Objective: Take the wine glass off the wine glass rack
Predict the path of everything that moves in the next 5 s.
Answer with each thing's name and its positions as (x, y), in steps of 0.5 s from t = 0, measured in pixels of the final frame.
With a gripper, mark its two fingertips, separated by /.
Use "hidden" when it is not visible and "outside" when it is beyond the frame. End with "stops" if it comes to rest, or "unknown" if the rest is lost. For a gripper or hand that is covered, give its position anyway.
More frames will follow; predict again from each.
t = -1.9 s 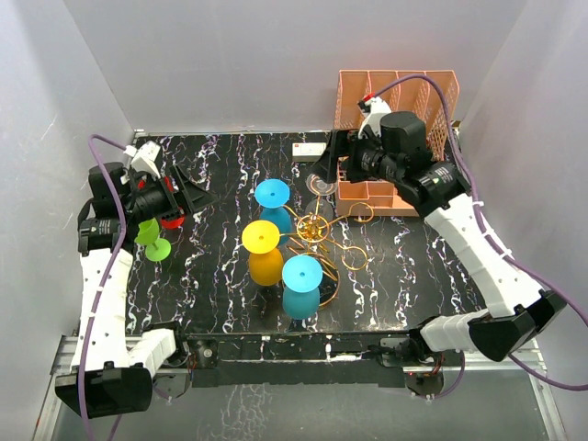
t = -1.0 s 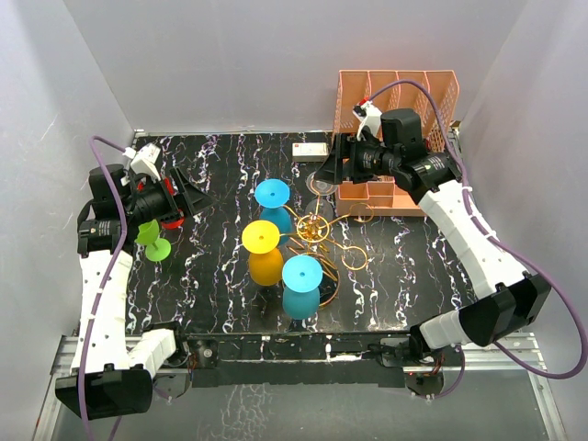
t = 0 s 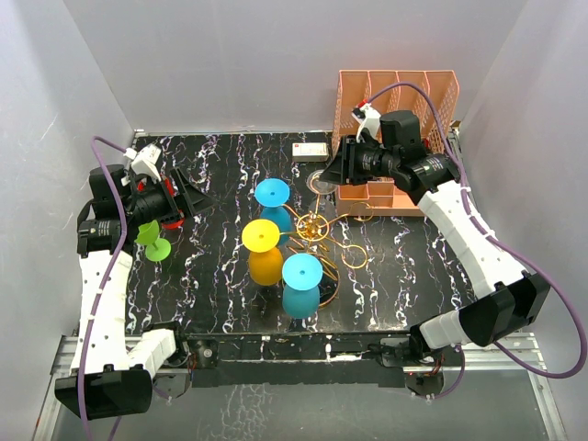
clear wine glass: (322, 200) (325, 198) (330, 198) (334, 198) (334, 200) (334, 204) (334, 208) (342, 199) (368, 158) (343, 111) (295, 110)
robot's left gripper: (196, 207)/(215, 201) (196, 206)/(215, 200) (196, 205)/(215, 199) (194, 206)/(215, 201) (193, 206)/(214, 200) (193, 206)/(214, 200) (193, 206)/(213, 201) (192, 206)/(213, 201) (192, 205)/(213, 200) (195, 177)/(212, 170) (206, 132)/(206, 125)
robot's right gripper: (322, 177)/(329, 176) (325, 174)/(330, 174) (325, 173)/(329, 173) (324, 170)/(326, 172) (321, 174)/(322, 175) (323, 178)/(324, 180) (329, 181)/(330, 183) (341, 176)/(342, 177) (370, 137)/(372, 138) (355, 96)/(356, 97) (328, 88)/(327, 89)

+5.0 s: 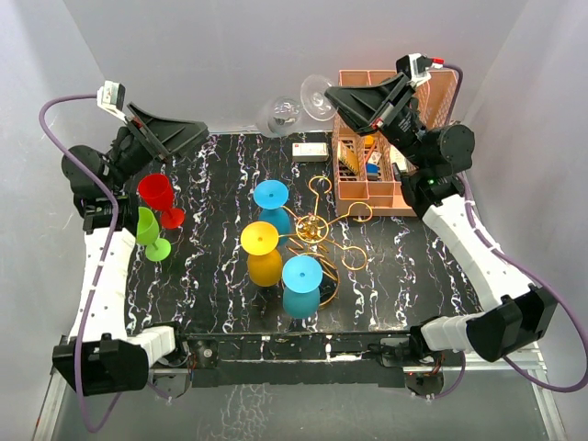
clear wine glass: (292, 110) (282, 116) (276, 121) (274, 124) (270, 126) (257, 128) (230, 150) (202, 208) (201, 211) (191, 202) (191, 198)
robot's left gripper: (208, 130)/(205, 123) (231, 127)/(217, 122) (251, 136)/(232, 136) (245, 136)/(236, 136) (241, 133)/(239, 133) (240, 137)/(239, 137) (211, 154)/(213, 154) (207, 199)/(209, 198) (207, 199)/(209, 198) (196, 193)/(198, 193) (194, 189)/(198, 188)
robot's right gripper: (329, 87)/(328, 88) (329, 86)/(327, 87) (331, 90)/(328, 91) (331, 92)/(328, 94) (333, 92)/(323, 98) (344, 91)/(330, 108) (381, 122)/(402, 142) (397, 151)/(430, 167) (381, 169)/(418, 172) (377, 176)/(413, 177) (374, 176)/(410, 178)

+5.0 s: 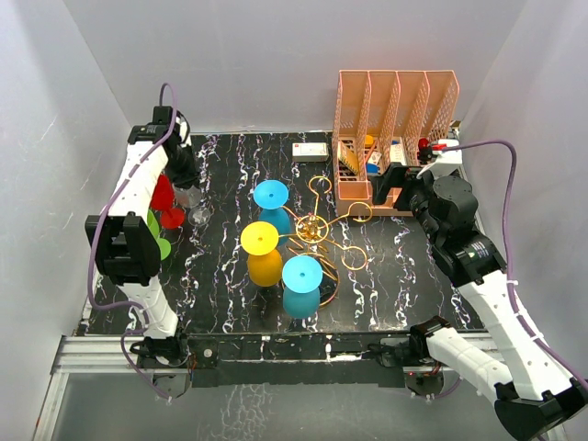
blue wine glass: (301, 289) (301, 289) (301, 289) (301, 289) (301, 289) (301, 289) (302, 289) (303, 292) (304, 295) (305, 297) (310, 304)
robot's left gripper: (194, 189)/(198, 188) (183, 175)/(203, 168) (220, 188)/(234, 179) (221, 195)/(235, 187) (220, 198)/(235, 191) (218, 199)/(234, 192) (216, 201)/(233, 195) stops
robot's right gripper: (374, 176)/(410, 178) (371, 177)/(406, 178) (360, 166)/(392, 165) (341, 241)/(355, 199) (339, 299)/(327, 258) (317, 299)/(301, 272) (313, 288)/(303, 272) (310, 285)/(305, 277) (311, 287)/(307, 280) (313, 290)/(309, 283) (309, 283)/(307, 280)

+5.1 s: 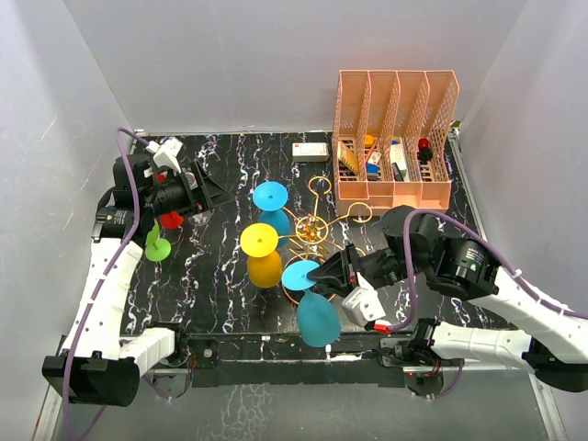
blue wine glass: (311, 306) (310, 301) (305, 292) (300, 285) (287, 279) (264, 230) (267, 191) (290, 160) (287, 158) (275, 166) (259, 172)
robot's left gripper: (216, 203)/(233, 196) (216, 203)/(233, 197) (214, 204)/(232, 198) (211, 204)/(230, 198) (197, 200)/(220, 193) (184, 186)/(208, 177) (220, 169)/(233, 169) (230, 170)/(239, 176) (241, 173)/(244, 180) (243, 179)/(245, 181) (238, 176)/(238, 176)
robot's right gripper: (309, 282)/(307, 280) (307, 274)/(306, 272) (306, 261)/(305, 259) (303, 254)/(302, 251) (290, 263)/(290, 260) (282, 234)/(283, 231) (332, 159)/(334, 158) (346, 151)/(348, 151) (339, 157)/(341, 156) (326, 159)/(328, 158) (303, 169)/(323, 155)

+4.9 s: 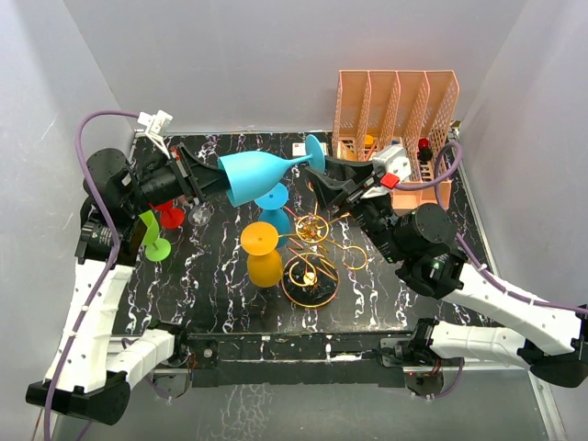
blue wine glass: (265, 173) (227, 164) (199, 188) (195, 220) (193, 228) (184, 230) stops
robot's left gripper: (240, 177)/(240, 177) (211, 168)/(212, 168) (182, 203)/(183, 203) (184, 237)/(185, 236) (176, 237)/(177, 237) (169, 238)/(170, 237) (172, 236)/(173, 235) (161, 230)/(175, 214) (146, 214)/(171, 189) (169, 215)/(199, 198) (176, 215)/(206, 201)
robot's right gripper: (306, 166)/(321, 156) (314, 165)/(348, 146) (316, 170)/(350, 151) (320, 172)/(353, 154) (330, 172)/(363, 155) (333, 172)/(367, 156) (337, 171)/(372, 155) (336, 175)/(370, 160) (305, 204)/(334, 166) (274, 270)/(266, 228) (256, 257)/(254, 219)

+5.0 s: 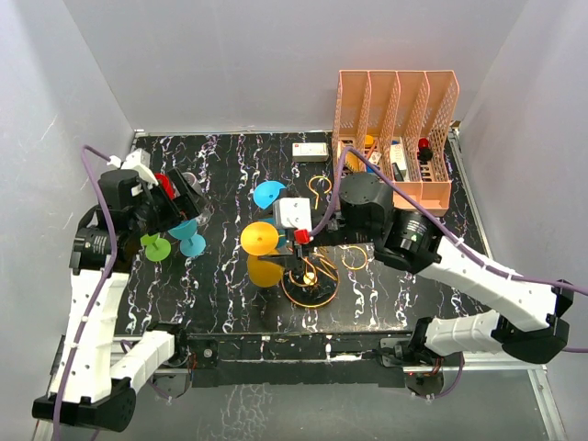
yellow wine glass: (263, 255) hidden hidden (264, 255) (269, 262) (265, 269) (264, 268) (264, 266) (268, 263) (269, 257) (265, 253)
robot's right gripper: (256, 257)/(254, 219) (243, 279)/(244, 243) (248, 270)/(251, 237) (250, 260)/(252, 240) (253, 251)/(254, 242) (253, 245)/(253, 240) (253, 237)/(253, 235) (258, 232)/(258, 230) (265, 228)/(265, 226) (266, 225)/(266, 223) (255, 224)/(256, 222)

